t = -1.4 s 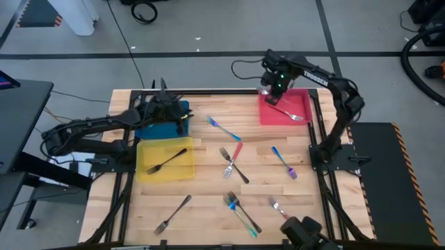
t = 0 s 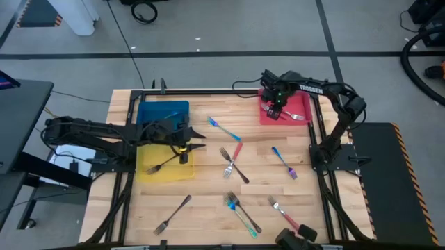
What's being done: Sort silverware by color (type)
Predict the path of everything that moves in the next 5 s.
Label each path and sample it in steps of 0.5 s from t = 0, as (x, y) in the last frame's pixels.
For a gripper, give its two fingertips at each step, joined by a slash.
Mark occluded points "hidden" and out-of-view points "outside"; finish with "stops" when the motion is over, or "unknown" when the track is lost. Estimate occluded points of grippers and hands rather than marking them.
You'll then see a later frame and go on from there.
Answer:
iridescent green fork: (240, 216) (240, 216) (240, 216) (240, 216) (240, 216) (240, 216) (241, 216) (240, 216) (238, 215) (230, 192) (220, 163)
robot's left gripper: (206, 138)/(206, 145) (215, 151)/(214, 158) (233, 179)/(230, 186) (239, 207)/(234, 213) (240, 214)/(235, 219) (241, 214)/(236, 219) (241, 211)/(237, 215) (237, 215)/(237, 215) (235, 214)/(235, 214) (231, 189)/(230, 189) (216, 165)/(216, 165)
robot's right gripper: (275, 112)/(277, 107) (273, 114)/(275, 110) (268, 110)/(271, 105) (265, 112)/(269, 108) (260, 115)/(265, 111) stops

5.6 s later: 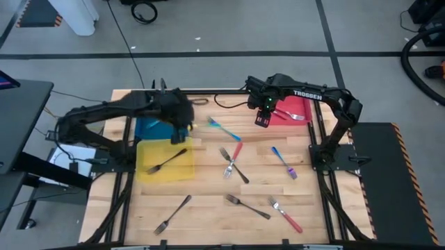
iridescent green fork: (200, 124) (179, 119) (166, 117) (159, 112) (163, 116) (166, 120) stops
pink-handled fork: (233, 160) (233, 160) (233, 160) (233, 160) (233, 160) (233, 160) (233, 160) (233, 160) (233, 160) (233, 158) (242, 141)
robot's left gripper: (192, 125)/(192, 126) (173, 119)/(173, 119) (162, 117)/(162, 117) (156, 113)/(157, 113) (158, 114)/(158, 114) (159, 117)/(160, 119) (170, 109)/(172, 112) (177, 111)/(179, 113) stops
robot's right gripper: (262, 119)/(264, 114) (262, 118)/(263, 113) (266, 120)/(267, 115) (272, 124)/(274, 119) (255, 134)/(255, 129) (249, 143)/(248, 137) (239, 150)/(236, 145) (236, 155)/(232, 150) (237, 158)/(234, 153) (238, 157)/(237, 155) (241, 143)/(240, 141)

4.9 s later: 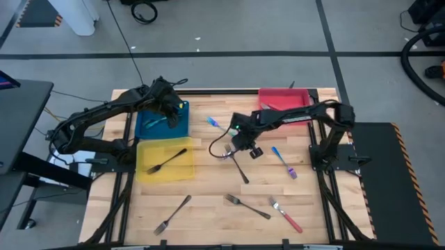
pink-handled fork: (236, 150) (258, 115) (267, 94) (274, 100) (280, 102) (280, 106) stops
robot's left gripper: (179, 111)/(181, 114) (179, 111)/(181, 114) (184, 113)/(185, 116) (195, 112)/(196, 116) (197, 115)/(198, 118) (207, 112)/(208, 116) (215, 115)/(215, 121) (224, 120)/(223, 126) (224, 124)/(223, 130) stops
robot's right gripper: (240, 149)/(239, 147) (258, 114)/(257, 112) (271, 98)/(272, 96) (280, 104)/(280, 102) (285, 105)/(286, 104) (285, 110)/(287, 107) (285, 114)/(288, 111) (282, 110)/(285, 106) (282, 108)/(285, 103) (279, 110)/(281, 105) (277, 111)/(279, 107)

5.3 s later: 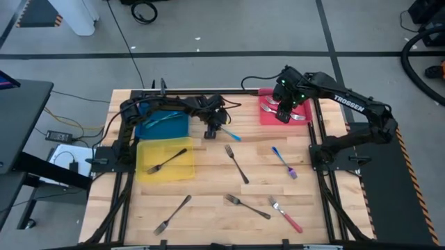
iridescent blue fork: (224, 128) (225, 128) (221, 125) (206, 116) (176, 113) (162, 116) (163, 118) stops
robot's left gripper: (221, 126)/(221, 130) (220, 128)/(220, 129) (217, 125)/(217, 125) (200, 116)/(200, 116) (168, 115)/(168, 115) (159, 116)/(160, 116) (162, 121)/(162, 121) (161, 119)/(163, 122) (177, 112)/(179, 116) (186, 121)/(187, 125) (188, 127)/(188, 131)
robot's right gripper: (277, 112)/(279, 107) (277, 112)/(279, 108) (277, 112)/(279, 108) (276, 115)/(278, 110) (275, 128)/(276, 123) (272, 140)/(275, 135) (265, 150)/(267, 145) (259, 151)/(261, 146) (242, 152)/(244, 147) (235, 158)/(239, 154) (235, 163)/(239, 160)

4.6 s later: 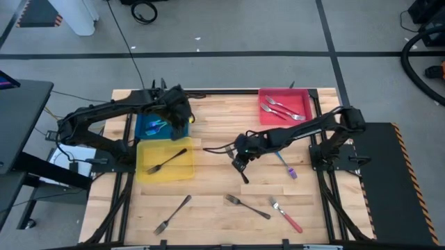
black fork: (236, 164) (236, 164) (239, 162) (244, 159) (249, 157) (262, 128) (280, 106) stops
robot's left gripper: (187, 123)/(187, 127) (188, 128)/(189, 132) (189, 128)/(189, 132) (189, 128)/(189, 132) (189, 128)/(189, 132) (187, 129)/(187, 133) (192, 133)/(191, 138) (197, 139)/(197, 144) (202, 143)/(202, 148) (199, 154)/(199, 158) (189, 172)/(190, 176)
robot's right gripper: (236, 160)/(239, 156) (234, 164)/(238, 160) (237, 159)/(241, 155) (243, 155)/(245, 153) (244, 154)/(244, 154) (252, 126)/(252, 126) (278, 95)/(279, 95) (281, 103)/(282, 103) (280, 109)/(282, 106) (280, 109)/(282, 106) (281, 104)/(284, 101)

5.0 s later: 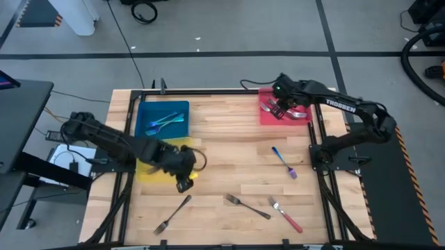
black fork: (172, 215) (172, 215) (172, 215) (173, 216) (173, 216) (172, 209) (163, 180) (166, 156) (161, 155) (164, 155) (167, 156)
robot's left gripper: (189, 172)/(190, 176) (180, 188)/(183, 192) (177, 205)/(180, 209) (176, 211)/(179, 215) (177, 212)/(177, 213) (179, 208)/(180, 208) (173, 175)/(173, 175) (174, 153)/(174, 153) (168, 153)/(168, 153) (172, 156)/(172, 156) (177, 153)/(178, 157)
robot's right gripper: (281, 104)/(284, 101) (278, 107)/(280, 104) (276, 109)/(279, 106) (275, 110)/(278, 107) (275, 110)/(278, 107) (276, 111)/(278, 108) (274, 120)/(276, 117) (273, 135)/(274, 132) (276, 141)/(278, 138) (281, 146)/(282, 143) (291, 153)/(293, 150)

